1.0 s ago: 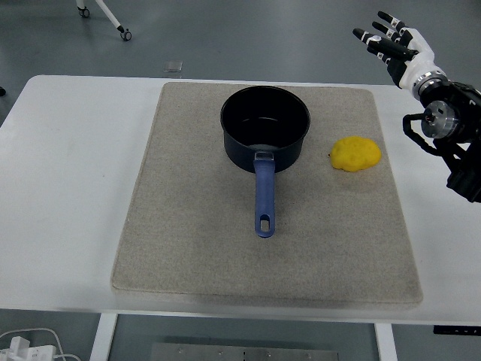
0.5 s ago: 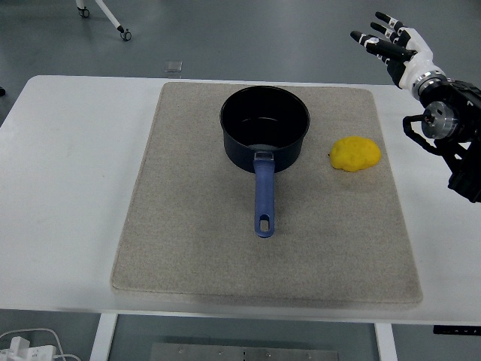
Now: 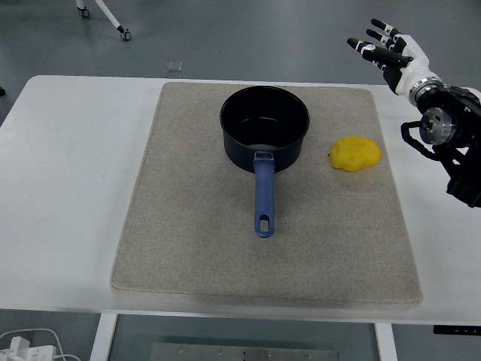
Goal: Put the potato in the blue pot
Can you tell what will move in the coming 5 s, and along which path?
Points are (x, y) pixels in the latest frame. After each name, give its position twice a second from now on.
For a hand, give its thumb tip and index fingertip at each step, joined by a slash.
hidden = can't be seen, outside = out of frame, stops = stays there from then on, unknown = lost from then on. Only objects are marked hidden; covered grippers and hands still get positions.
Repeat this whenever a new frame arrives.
yellow potato: (356, 153) (356, 153) (356, 153) (356, 153) (356, 153) (356, 153) (355, 152) (356, 153) (358, 156) (358, 154) (354, 134)
five-fingered robot hand: (348, 41)/(372, 21) (386, 52)/(398, 20) (358, 116)/(356, 68) (340, 157)/(328, 103) (336, 168)/(325, 116) (349, 174)/(337, 124) (352, 170)/(341, 127) (352, 172)/(340, 134) (350, 177)/(338, 142) (349, 173)/(338, 139) (344, 155)/(334, 119)

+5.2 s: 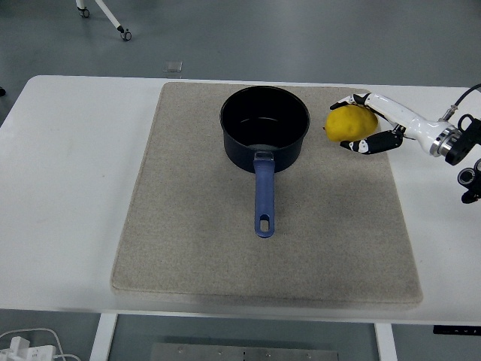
yellow potato: (351, 123) (300, 101) (262, 99) (237, 101) (247, 101) (255, 106) (259, 111) (257, 117) stops
five-fingered robot hand: (340, 144)/(331, 108) (295, 123)/(277, 86) (255, 122)/(239, 86) (229, 123)/(214, 88) (239, 122)/(226, 87) (247, 126)/(235, 92) (250, 123)/(237, 83) (259, 112)/(252, 64) (277, 79)/(283, 37) (304, 46)/(320, 25) (325, 40)/(342, 31)

